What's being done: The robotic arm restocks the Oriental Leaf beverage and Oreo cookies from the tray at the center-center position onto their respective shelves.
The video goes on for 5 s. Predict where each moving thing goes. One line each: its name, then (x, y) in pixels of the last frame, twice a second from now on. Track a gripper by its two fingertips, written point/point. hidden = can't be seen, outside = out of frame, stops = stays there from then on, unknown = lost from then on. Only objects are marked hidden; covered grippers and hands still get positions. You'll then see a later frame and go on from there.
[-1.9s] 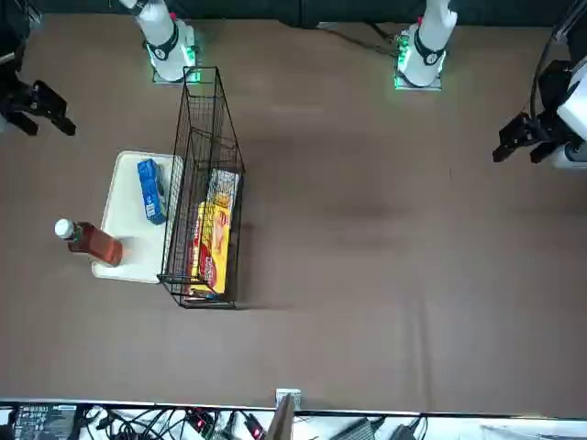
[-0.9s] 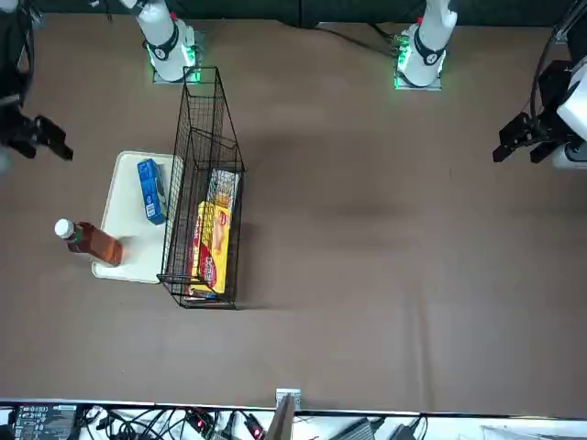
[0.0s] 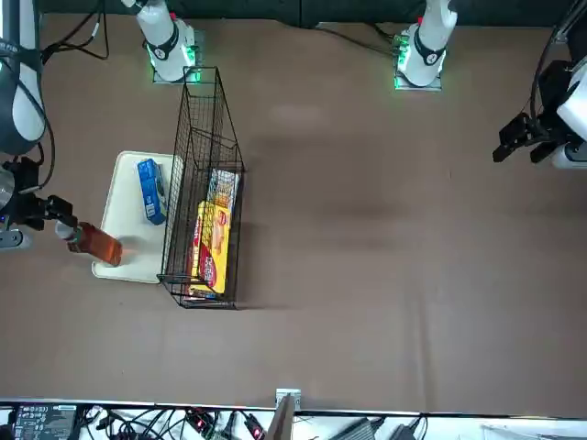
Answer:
amber tea bottle with white cap: (92, 243) (92, 243) (92, 243) (92, 243) (92, 243) (92, 242) (93, 241) (89, 226) (105, 197) (139, 175) (145, 158)
left gripper: (75, 225)/(41, 228) (78, 230)/(45, 232) (82, 233)/(50, 235) (88, 234)/(58, 238) (89, 234)/(67, 239) (87, 233)/(72, 238) (86, 232)/(72, 237) (78, 214)/(64, 219) (86, 181)/(72, 188) (117, 159)/(105, 170) (120, 138)/(108, 151)

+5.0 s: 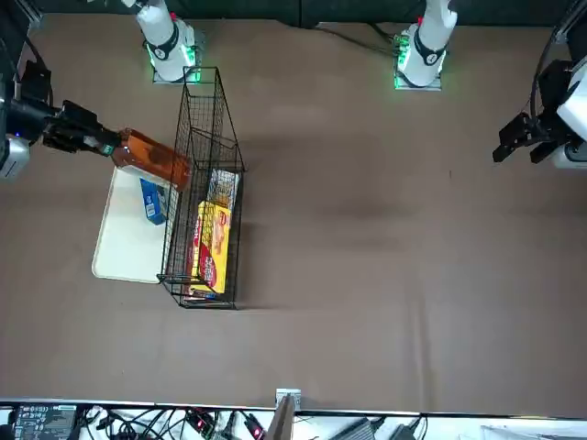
amber tea bottle with white cap: (145, 158) (160, 150) (169, 155) (183, 162) (197, 168) (204, 169) (206, 169) (206, 169) (204, 170) stops
left gripper: (120, 138)/(108, 151) (133, 135)/(123, 148) (145, 140)/(136, 153) (161, 146)/(152, 159) (178, 150)/(170, 161) (185, 152)/(178, 162) (188, 152)/(180, 163) (187, 151)/(180, 164) (183, 150)/(173, 166) (171, 153)/(157, 166) (150, 153)/(137, 167)

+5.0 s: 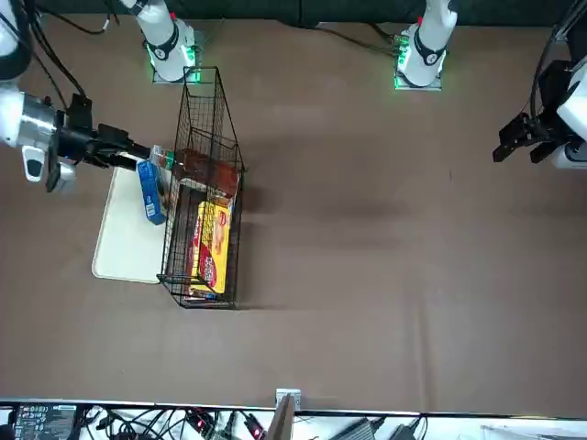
left gripper: (150, 153)/(137, 167) (127, 156)/(109, 166) (122, 161)/(100, 169) (133, 174)/(110, 181) (153, 183)/(130, 190) (161, 187)/(140, 193) stops

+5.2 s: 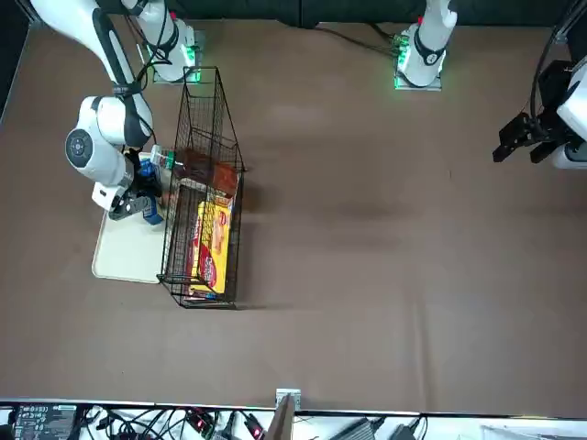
blue Oreo cookie box: (150, 192) (142, 192) (116, 181) (103, 169) (91, 157) (79, 146) (111, 144) (142, 143) (174, 141) (182, 155) (190, 169)
left gripper: (160, 190)/(144, 194) (153, 190)/(135, 194) (129, 181)/(107, 183) (118, 171)/(98, 171) (107, 161)/(88, 158) (96, 151)/(78, 145) (127, 150)/(110, 143) (159, 149)/(142, 142) (190, 148)/(174, 140) (189, 149)/(171, 149) (189, 151)/(168, 157)

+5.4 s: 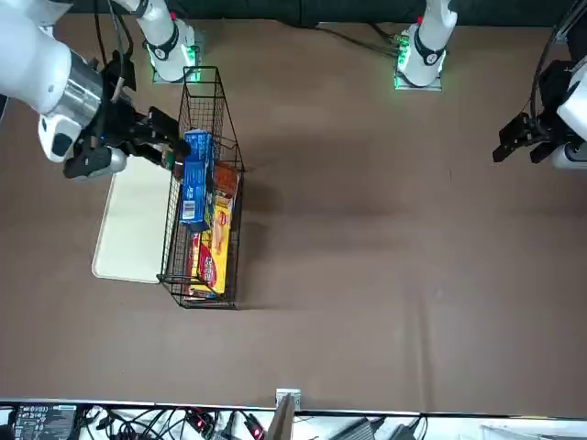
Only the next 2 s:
left gripper: (188, 152)/(165, 164) (152, 155)/(121, 160) (115, 157)/(78, 156) (91, 154)/(54, 151) (85, 140)/(47, 136)

